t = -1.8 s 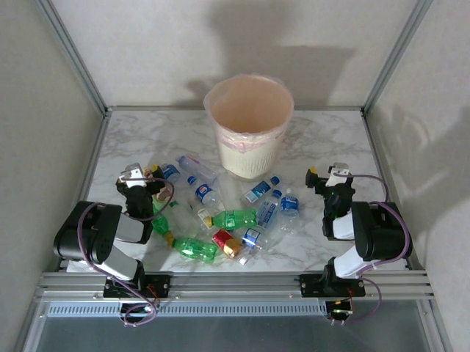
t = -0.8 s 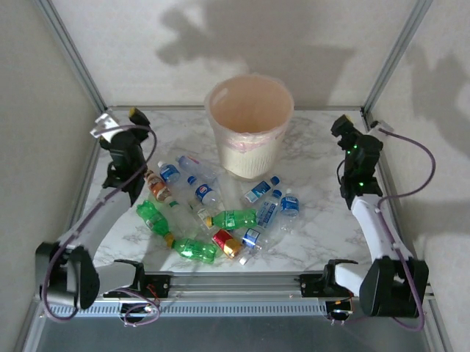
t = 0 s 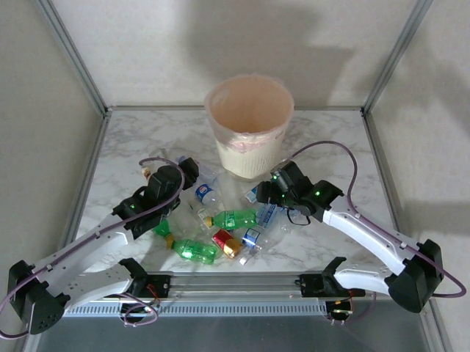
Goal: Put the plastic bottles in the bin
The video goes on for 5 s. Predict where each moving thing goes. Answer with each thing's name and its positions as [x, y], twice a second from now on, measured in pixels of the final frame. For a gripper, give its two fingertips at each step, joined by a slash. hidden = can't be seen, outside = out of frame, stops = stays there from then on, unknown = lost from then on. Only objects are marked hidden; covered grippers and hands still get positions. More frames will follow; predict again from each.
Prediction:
clear bottle with blue label and white cap: [289, 210] [289, 210] [295, 210] [299, 209] [302, 209] [308, 158] [301, 96] [276, 87] [259, 106] [242, 133] hidden
robot's left gripper: [172, 170]/[189, 161] [171, 172]/[187, 163] [171, 172]/[187, 163] [172, 173]/[188, 164] [172, 173]/[188, 164] [172, 174]/[187, 165] [172, 175]/[187, 165] [174, 176]/[189, 166] [174, 176]/[189, 167] [163, 184]/[178, 172] [145, 208]/[160, 194]
robot's right gripper: [262, 192]/[285, 196] [285, 207]/[307, 213] [286, 210]/[307, 217] [292, 212]/[310, 219] [295, 213]/[310, 219] [302, 158]/[317, 166] [288, 93]/[303, 99] [262, 90]/[276, 95] [256, 94]/[275, 99] [252, 99]/[272, 103] [242, 134]/[263, 134]

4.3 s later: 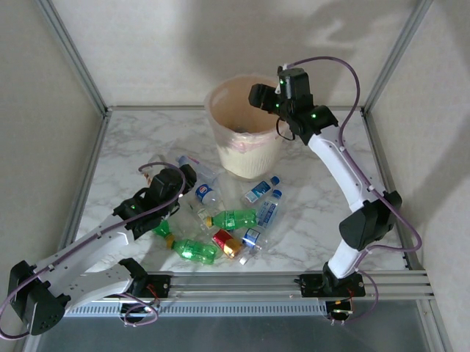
green bottle with yellow cap: [155, 221] [155, 221] [155, 221] [155, 220] [154, 220] [154, 214] [150, 178] [168, 143] [201, 119] [234, 94] [247, 105]
robot's left gripper: [172, 178]/[187, 168] [145, 203]/[160, 190] [145, 215]/[160, 203] [144, 225]/[161, 211] [142, 229]/[156, 216] [143, 226]/[155, 215] [141, 188]/[152, 175] [151, 126]/[162, 113] [205, 80]/[217, 69] [235, 89]/[248, 81] [240, 103]/[254, 95]
robot's right gripper: [255, 93]/[275, 98] [244, 120]/[265, 121] [247, 142]/[268, 144] [250, 144]/[272, 147] [252, 149]/[274, 151] [254, 150]/[276, 153] [254, 150]/[276, 153] [261, 157]/[282, 161] [271, 166]/[293, 171] [275, 175]/[295, 180] [274, 176]/[295, 182]

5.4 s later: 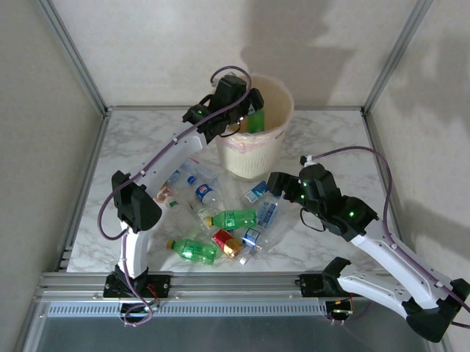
green bottle with yellow cap: [255, 122] [248, 128] [238, 132] stops
robot's left gripper: [239, 107]/[257, 98] [221, 104]/[240, 95] [162, 148]/[178, 135] [164, 166]/[179, 154] [164, 169]/[179, 157] [162, 169]/[178, 157] [161, 169]/[176, 156] stops
robot's right gripper: [272, 178]/[293, 183] [260, 182]/[283, 184] [228, 213]/[253, 200] [223, 227]/[245, 208] [226, 230]/[245, 209] [226, 222]/[244, 205] [222, 222]/[241, 205] [225, 226]/[245, 210] [229, 229]/[249, 213] stops

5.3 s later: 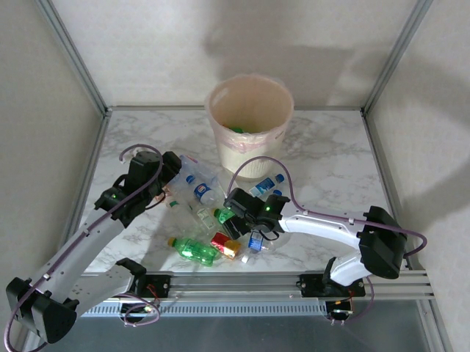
green bottle with yellow cap: [233, 219] [230, 212] [228, 206] [222, 178] [228, 121] [247, 96] [248, 106] hidden [254, 135] stops
robot's left gripper: [159, 171]/[173, 158] [158, 171]/[173, 158] [159, 171]/[173, 158] [158, 171]/[172, 157] [157, 173]/[171, 159] [156, 182]/[169, 168] [158, 195]/[173, 182] [150, 200]/[167, 184] [143, 198]/[157, 182] [147, 198]/[161, 183] [147, 199]/[160, 187]
robot's right gripper: [231, 228]/[251, 214] [234, 228]/[249, 219] [235, 224]/[248, 215] [225, 196]/[240, 187] [233, 127]/[252, 122] [248, 108]/[266, 107] [245, 106]/[273, 105] [216, 152]/[243, 142] [223, 191]/[248, 184] stops

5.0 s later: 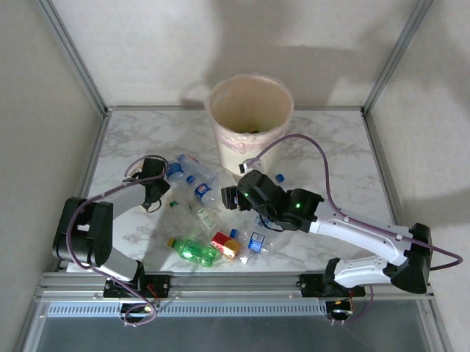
brown coffee bottle: [149, 186] [144, 174] [157, 133] [201, 93] [238, 97] hidden hidden hidden hidden hidden hidden
robot's left gripper: [147, 199]/[160, 187] [141, 193]/[153, 180] [149, 152]/[162, 140] [202, 114]/[220, 106] [229, 115]/[247, 110] [230, 115]/[250, 109] [189, 113]/[210, 104] [161, 146]/[182, 132] [154, 161]/[173, 146] [151, 165]/[170, 150] [152, 168]/[170, 153]
robot's right gripper: [227, 191]/[251, 185] [229, 189]/[253, 184] [239, 188]/[264, 186] [259, 188]/[284, 189] [263, 196]/[287, 198] [259, 199]/[283, 200] [243, 202]/[266, 200] [234, 206]/[256, 203] [233, 209]/[254, 204] [232, 210]/[251, 205] [231, 210]/[247, 205]

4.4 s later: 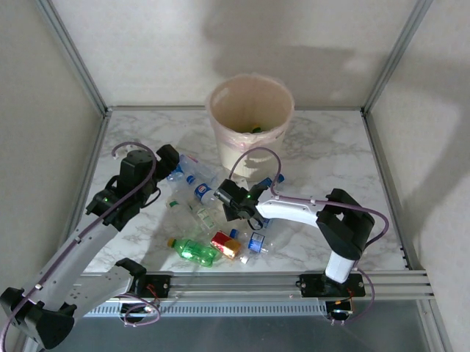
clear square bottle: [231, 191] [229, 191] [228, 190] [223, 183] [213, 150] [236, 112] [261, 90] [256, 128] stops
robot's left gripper: [151, 165]/[170, 150] [152, 168]/[170, 153] [152, 169]/[170, 154] [151, 169]/[169, 154] [151, 170]/[168, 154] [153, 171]/[170, 155] [153, 173]/[170, 157] [153, 174]/[170, 158] [151, 175]/[168, 159] [154, 180]/[174, 165] [162, 187]/[181, 176]
robot's right gripper: [232, 210]/[251, 205] [231, 209]/[247, 204] [232, 210]/[245, 205] [228, 210]/[242, 205] [217, 185]/[233, 181] [245, 107]/[263, 107] [258, 115]/[274, 115] [253, 117]/[275, 118] [253, 120]/[276, 118] [245, 180]/[269, 174] [256, 186]/[280, 185]

